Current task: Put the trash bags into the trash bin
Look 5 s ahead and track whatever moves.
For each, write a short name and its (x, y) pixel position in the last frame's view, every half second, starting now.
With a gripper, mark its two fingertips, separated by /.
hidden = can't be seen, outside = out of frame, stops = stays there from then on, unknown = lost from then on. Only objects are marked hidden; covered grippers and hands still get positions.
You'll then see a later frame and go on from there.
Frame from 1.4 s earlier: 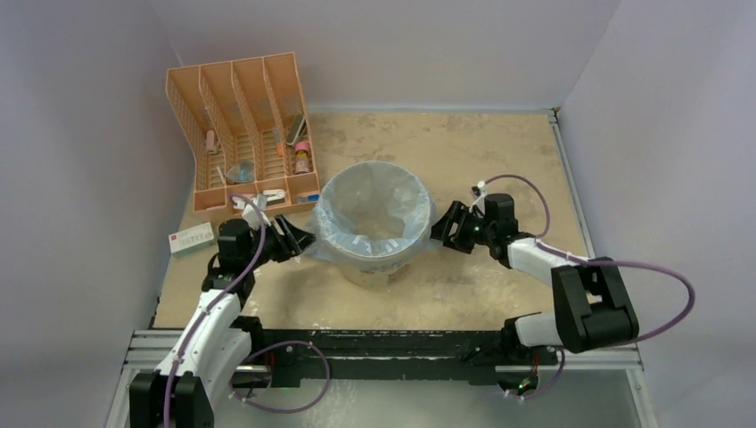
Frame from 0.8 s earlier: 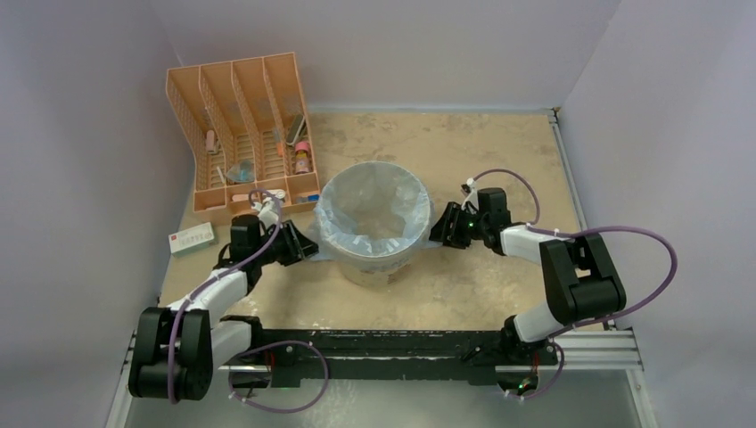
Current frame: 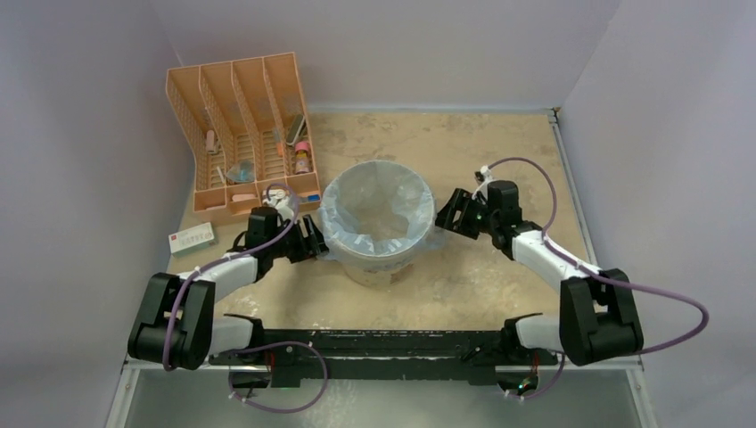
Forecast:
robot's right gripper: (431, 220)/(448, 226) (443, 186)/(464, 193) (392, 164)/(411, 159) (356, 213)/(379, 200) (354, 216)/(387, 202) (348, 220)/(373, 209) (349, 242)/(371, 231) (352, 225)/(376, 215) (351, 246)/(372, 235) (353, 250)/(373, 240) (352, 236)/(374, 226)

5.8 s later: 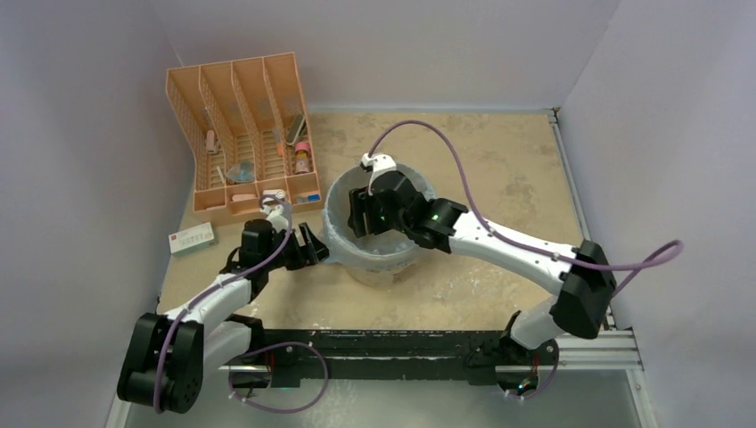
robot's left gripper: (314, 255)/(332, 251) (299, 254)/(321, 245) (296, 200)/(319, 198) (395, 188)/(415, 204) (392, 222)/(413, 239) (386, 250)/(404, 265) (381, 260)/(398, 275) (382, 254)/(398, 272) (391, 250)/(405, 268) (386, 259)/(400, 275) (395, 248)/(407, 266)
robot's right gripper: (350, 222)/(371, 214) (399, 158)/(435, 161) (456, 174)/(483, 189) (435, 212)/(457, 226) (433, 210)/(454, 224) (428, 222)/(449, 235) (428, 230)/(450, 239) (435, 218)/(458, 228) (432, 221)/(454, 231) stops

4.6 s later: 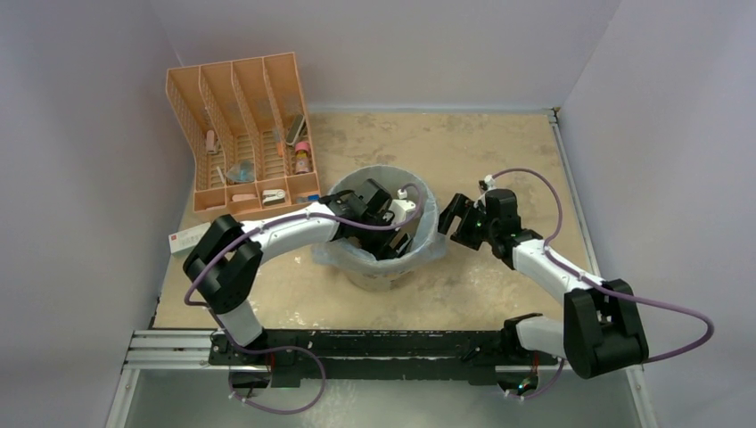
robot's left gripper: (387, 256)/(401, 272) (395, 254)/(407, 271) (392, 257)/(405, 274) (395, 216)/(411, 239) (342, 182)/(374, 205) (301, 194)/(339, 206) (307, 211)/(341, 220) (312, 218)/(342, 226) (321, 219)/(343, 225) (330, 219)/(340, 221) (326, 216)/(329, 217)
robot's right gripper: (429, 224)/(450, 235) (430, 224)/(451, 235) (435, 215)/(458, 226) (451, 197)/(475, 209) (449, 188)/(472, 194) (445, 186)/(467, 188) (428, 179)/(445, 172) (360, 225)/(376, 213) (364, 257)/(378, 242) (369, 270)/(384, 257) (363, 259)/(381, 247)

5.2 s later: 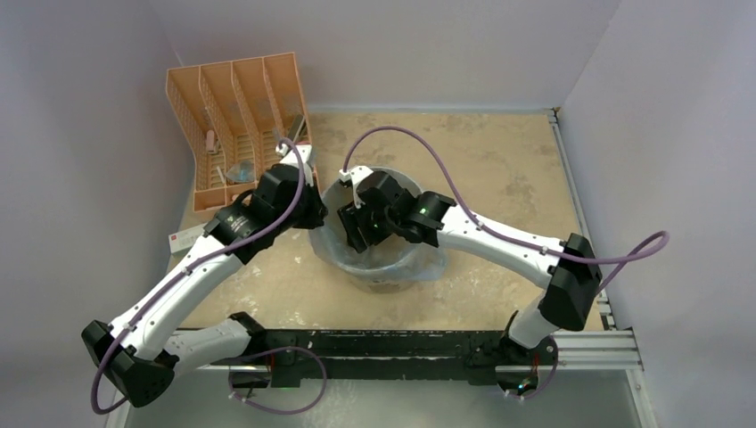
robot's left gripper: (324, 210)/(326, 210) (320, 205)/(323, 205) (316, 206)/(319, 206) (317, 207)/(319, 207) (315, 211)/(318, 211) (315, 210)/(318, 210) (317, 210)/(321, 210) (304, 206)/(337, 204) (263, 206)/(301, 198) (281, 217)/(312, 209) (306, 251)/(327, 244)
robot's right gripper: (350, 242)/(368, 228) (362, 263)/(378, 250) (365, 261)/(383, 250) (363, 235)/(383, 225) (378, 254)/(395, 244) (373, 255)/(390, 243) (359, 198)/(385, 186) (432, 179)/(469, 188) (431, 243)/(458, 259) (427, 220)/(452, 238) (420, 203)/(447, 217)

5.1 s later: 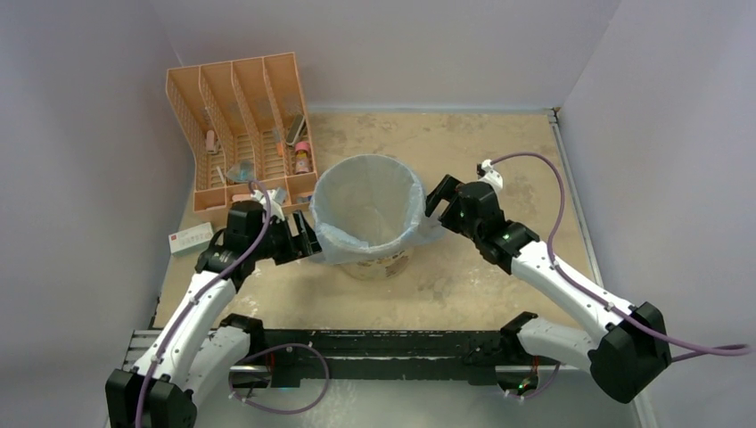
translucent blue trash bag: (370, 212) (369, 212) (369, 210) (376, 207) (382, 205) (382, 205) (382, 205) (380, 162) (380, 146) stops
cream trash bin: (369, 216) (369, 216) (368, 215) (375, 211) (382, 208) (382, 208) (382, 208) (381, 170) (381, 155) stops
robot's left gripper: (307, 251)/(327, 245) (300, 250)/(321, 241) (310, 255)/(326, 248) (329, 259)/(345, 255) (323, 251)/(342, 245) (306, 251)/(331, 244) (287, 241)/(316, 232) (272, 242)/(302, 228) (273, 242)/(303, 228) (271, 226)/(304, 215) (268, 218)/(302, 207)
robot's right gripper: (421, 202)/(449, 216) (422, 216)/(450, 230) (413, 228)/(440, 242) (433, 216)/(459, 235) (454, 212)/(478, 227) (412, 252)/(428, 244) (384, 265)/(403, 258) (381, 200)/(406, 213) (393, 206)/(422, 214) (466, 172)/(494, 190) (445, 173)/(475, 181)

